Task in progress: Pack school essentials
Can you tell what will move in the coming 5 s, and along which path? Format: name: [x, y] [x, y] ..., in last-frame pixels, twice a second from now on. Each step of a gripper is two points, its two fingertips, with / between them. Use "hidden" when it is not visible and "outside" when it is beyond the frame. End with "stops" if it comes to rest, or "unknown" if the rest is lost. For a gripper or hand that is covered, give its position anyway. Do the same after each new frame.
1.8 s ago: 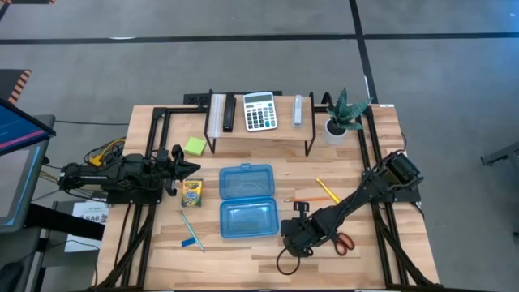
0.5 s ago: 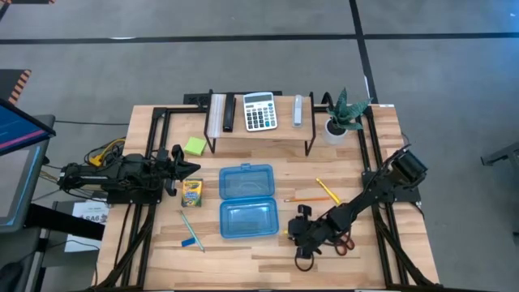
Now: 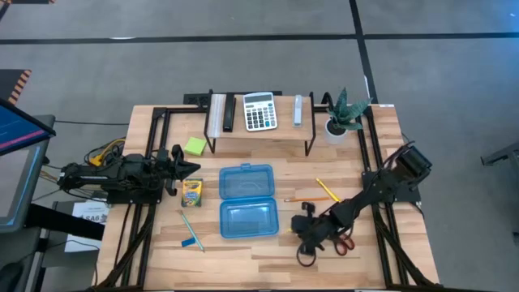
slim yellow pen: [306, 229] [281, 213] hidden hidden hidden [255, 206] stops
robot's left gripper: [200, 166]/[200, 166] [200, 166]/[200, 166] [200, 172]/[200, 172] [201, 173]/[201, 173] [203, 177]/[203, 177] [206, 183]/[206, 183] [211, 185]/[211, 185] stops
robot's right gripper: [294, 231]/[294, 229] [268, 214]/[268, 213] [243, 214]/[243, 212] [242, 219]/[241, 210] [259, 211]/[259, 203] [290, 200]/[292, 192] [306, 189]/[310, 183] [316, 190]/[320, 184] [326, 192]/[333, 186] [331, 194]/[339, 188] [340, 191]/[340, 190]

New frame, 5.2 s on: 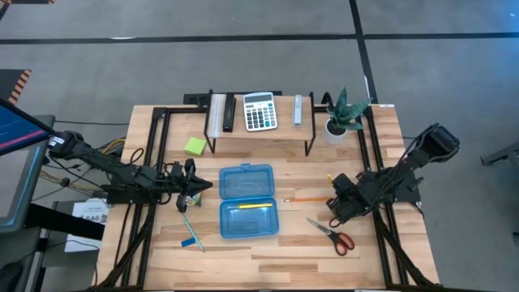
robot's right gripper: [339, 191]/[339, 190] [332, 191]/[332, 191] [334, 200]/[338, 196] [333, 202]/[339, 196] [337, 200]/[338, 199] [339, 199]/[339, 199] [338, 198]/[340, 197] [338, 206]/[342, 200] [342, 203]/[346, 197] [345, 199]/[349, 192] [344, 200]/[351, 188]

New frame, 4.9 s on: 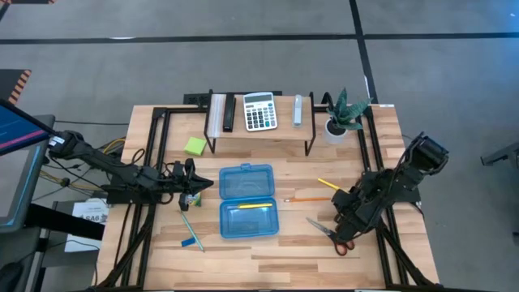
yellow marker: [332, 187] [332, 187] [332, 186] [331, 186] [330, 186] [329, 185] [329, 185] [329, 185] [328, 186] [341, 175] [351, 160]
robot's right gripper: [344, 200]/[350, 190] [342, 196]/[349, 185] [336, 198]/[341, 189] [337, 195]/[337, 195] [336, 195]/[336, 195] [335, 195]/[335, 195] [327, 195]/[327, 195] [332, 198]/[337, 190] [335, 202]/[342, 193] [340, 197]/[340, 197] [344, 189]/[344, 189]

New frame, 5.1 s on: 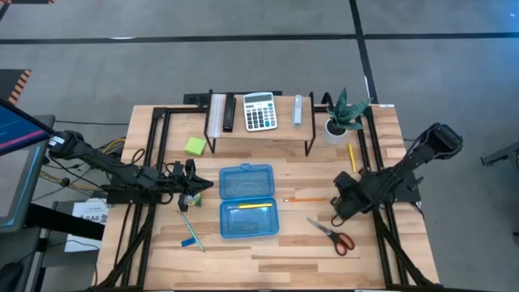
yellow marker: [352, 157] [352, 157] [352, 157] hidden hidden [323, 187] [320, 187] [320, 188] [322, 188] [326, 188] hidden
robot's right gripper: [344, 185]/[345, 184] [345, 166]/[354, 163] [347, 163]/[357, 160] [344, 168]/[347, 166] [340, 178]/[341, 177] [325, 192]/[325, 192] [319, 191]/[319, 191] [311, 186]/[317, 178] [310, 183]/[313, 180] stops

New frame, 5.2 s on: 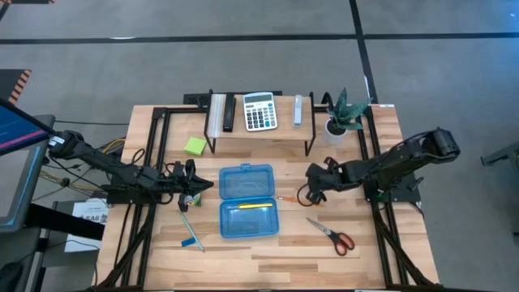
yellow marker: hidden hidden hidden hidden hidden [311, 186] [285, 205] [241, 238] [215, 253] [193, 264] [170, 275]
robot's left gripper: [213, 184]/[213, 184] [213, 184]/[213, 184] [213, 184]/[213, 184] [213, 184]/[213, 184] [213, 184]/[213, 184] [213, 184]/[213, 184] [213, 184]/[213, 184] [213, 184]/[213, 184] [213, 185]/[213, 185] [214, 196]/[214, 196] [206, 229]/[206, 229]
robot's right gripper: [310, 181]/[310, 180] [320, 191]/[320, 183] [324, 192]/[324, 184] [322, 188]/[322, 188] [316, 186]/[316, 185] [311, 186]/[311, 186] [302, 186]/[302, 185] [271, 203]/[271, 203] [260, 202]/[260, 201] [266, 199]/[266, 198] [281, 207]/[281, 207]

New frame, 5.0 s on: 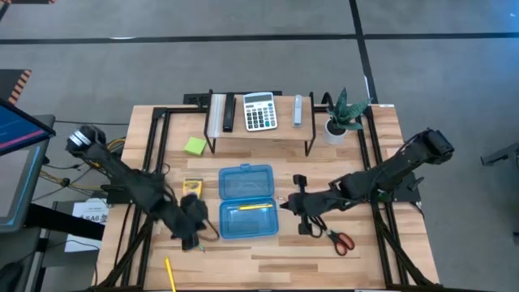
yellow marker: [170, 275] [170, 275] hidden hidden [179, 265] hidden [182, 262] [183, 266] hidden hidden hidden
teal pencil: [192, 231] [192, 231] [192, 231] [192, 231] [192, 231] [198, 224] stops
robot's left gripper: [206, 229]/[206, 229] [177, 275]/[177, 275] [168, 285]/[168, 285] [169, 282]/[169, 282] [194, 262]/[194, 262] [190, 266]/[190, 266] [174, 269]/[179, 276] [171, 266]/[177, 273] [178, 263]/[179, 263] [185, 250]/[185, 250] [200, 243]/[200, 243]

